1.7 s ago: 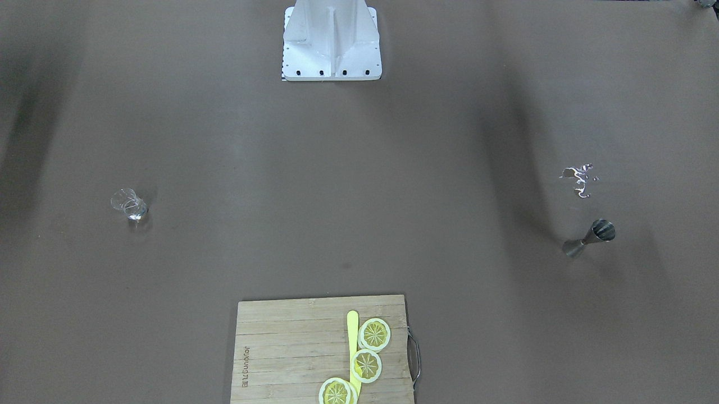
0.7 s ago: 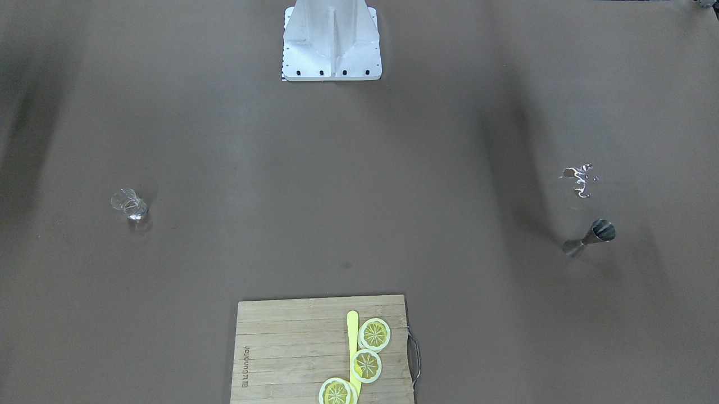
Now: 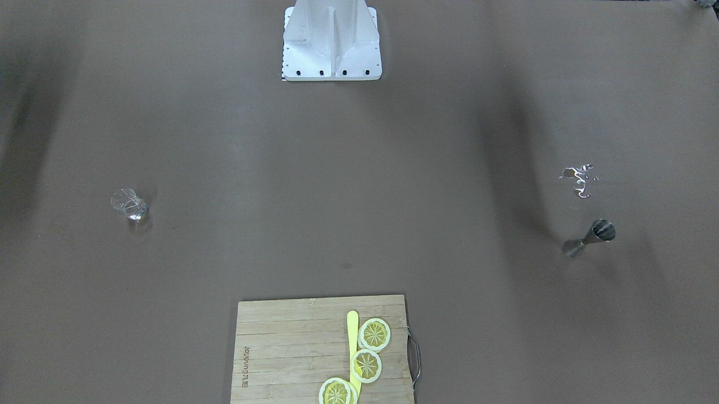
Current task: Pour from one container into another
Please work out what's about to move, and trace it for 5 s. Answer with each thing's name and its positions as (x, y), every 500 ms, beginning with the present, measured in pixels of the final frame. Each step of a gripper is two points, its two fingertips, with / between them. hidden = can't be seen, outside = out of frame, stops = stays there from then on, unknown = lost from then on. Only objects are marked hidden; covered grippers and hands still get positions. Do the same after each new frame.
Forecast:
robot's left gripper: outside outside outside outside outside/(717, 184) outside/(689, 194) outside/(687, 190) (681, 177)/(639, 186) (639, 178)/(598, 186) (623, 192)/(583, 199) (618, 206)/(579, 215)

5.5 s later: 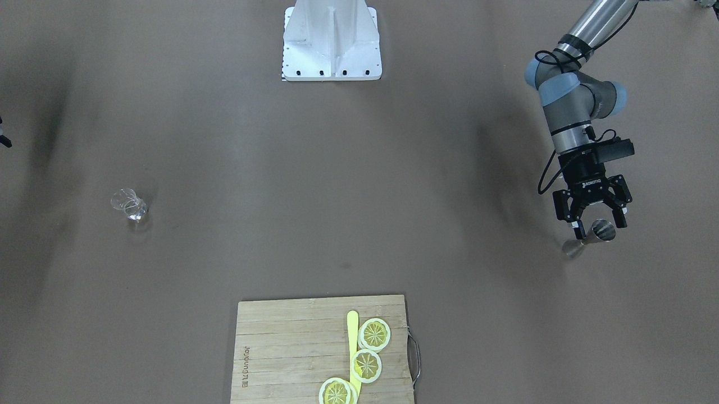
steel double-cone jigger: (590, 238) (590, 238) (590, 238) (590, 238) (590, 238) (590, 238) (590, 238) (590, 238) (590, 238) (584, 234) (575, 228)
robot's left gripper: (621, 228)/(583, 238) (618, 242)/(582, 254) (622, 244)/(585, 257) (623, 243)/(588, 257) (611, 240)/(577, 253) (607, 240)/(576, 251) (602, 242)/(578, 251) (598, 245)/(580, 251) (592, 247)/(584, 250) (590, 246)/(582, 249) (586, 239)/(579, 242)
robot's right gripper: (7, 144)/outside (27, 149)/outside (56, 149)/(18, 180) (91, 158)/(54, 187) (123, 170)/(88, 200) (136, 174)/(103, 203) (148, 180)/(117, 209) (147, 185)/(117, 213) (145, 192)/(115, 220) (145, 199)/(116, 225) (144, 200)/(116, 225)

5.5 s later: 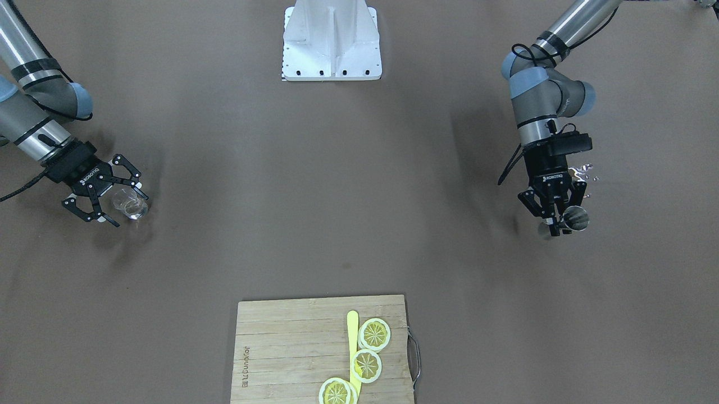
small clear glass measuring cup: (130, 205) (130, 205) (129, 204) (127, 203) (124, 207) (120, 212) (135, 195) (156, 170) (177, 146) (196, 130) (218, 123)
steel double-cone jigger: (566, 222) (523, 215) (481, 208) (441, 199) (391, 180) (337, 157) (319, 152) (312, 153) (304, 154) stops
robot's left gripper: (567, 234)/(558, 236) (529, 226)/(519, 226) (468, 220)/(458, 218) (431, 211)/(422, 207) (357, 180)/(351, 174) (328, 166)/(325, 160) (309, 167)/(306, 160) (302, 167)/(300, 160) stops
robot's right gripper: (145, 200)/(117, 225) (144, 200)/(118, 224) (143, 202)/(122, 222) (143, 202)/(126, 218) (144, 198)/(129, 214) (135, 209)/(119, 227) (153, 193)/(134, 212) (169, 163)/(150, 182) (190, 142)/(172, 160) (211, 126)/(192, 143) (231, 115)/(213, 131)

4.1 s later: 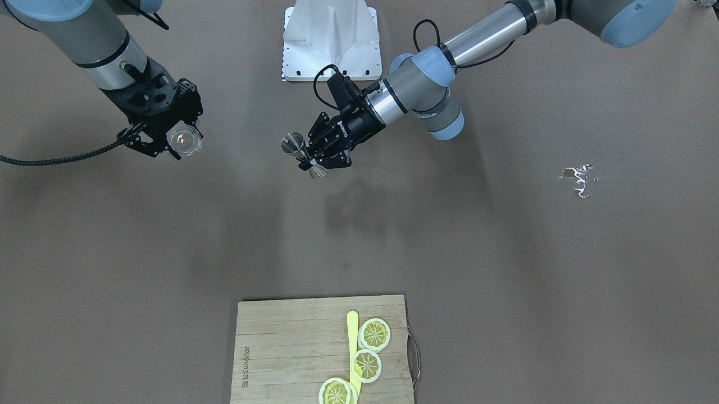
small clear glass measuring cup: (183, 139) (200, 127) (225, 121) (248, 123) (263, 129) (269, 132) (275, 134) stops
robot's right gripper: (196, 138)/(177, 156) (216, 123)/(197, 140) (236, 114)/(219, 131) (254, 121)/(237, 137) (268, 127)/(251, 143) (272, 126)/(255, 142) (272, 124)/(256, 140) stops

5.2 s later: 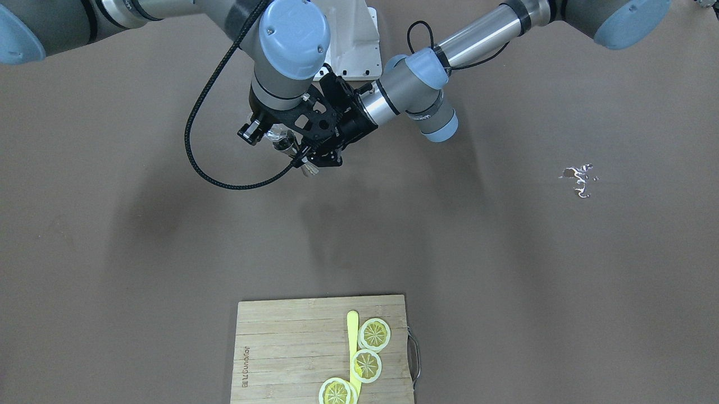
small clear glass measuring cup: (279, 135) (265, 124) (247, 125) (226, 132) (172, 149) (103, 169) (47, 187) (41, 194) (34, 202) stops
steel double-cone jigger: (295, 153) (295, 152) (293, 150) (290, 147) (308, 138) (335, 127) (367, 118) (418, 121) (468, 124) (501, 136) (526, 152)
robot's left gripper: (292, 164)/(290, 157) (292, 164)/(290, 157) (290, 163)/(288, 156) (287, 159)/(285, 152) (289, 156)/(287, 149) (316, 145)/(313, 138) (361, 130)/(358, 123) (418, 114)/(412, 107) (465, 133)/(456, 127) (505, 164)/(494, 161) (533, 178)/(521, 177)
robot's right gripper: (270, 119)/(255, 137) (266, 114)/(250, 132) (252, 114)/(237, 132) (228, 127)/(213, 146) (177, 152)/(161, 171) (105, 169)/(85, 188) (64, 186)/(43, 204) (54, 200)/(34, 217) stops

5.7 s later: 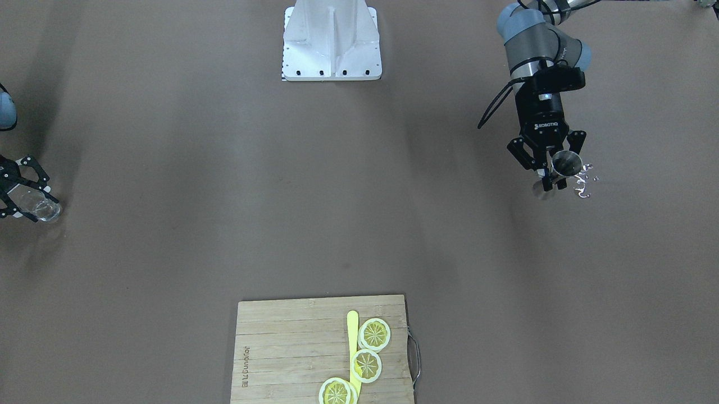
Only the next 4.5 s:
steel double-cone jigger: (559, 173) (563, 190) (566, 206) (567, 219) (567, 230) (567, 241) (567, 245) stops
robot's left gripper: (562, 189)/(551, 190) (570, 200)/(560, 203) (571, 215)/(562, 219) (572, 238)/(564, 242) (576, 243)/(569, 247) (573, 251)/(566, 256) (569, 256)/(562, 260) (570, 256)/(564, 261) (577, 251)/(559, 263) (582, 242)/(549, 262)
robot's right gripper: (54, 203)/(36, 219) (57, 194)/(25, 221) (56, 181)/(23, 212) (28, 170)/outside (8, 168)/outside outside outside outside outside outside

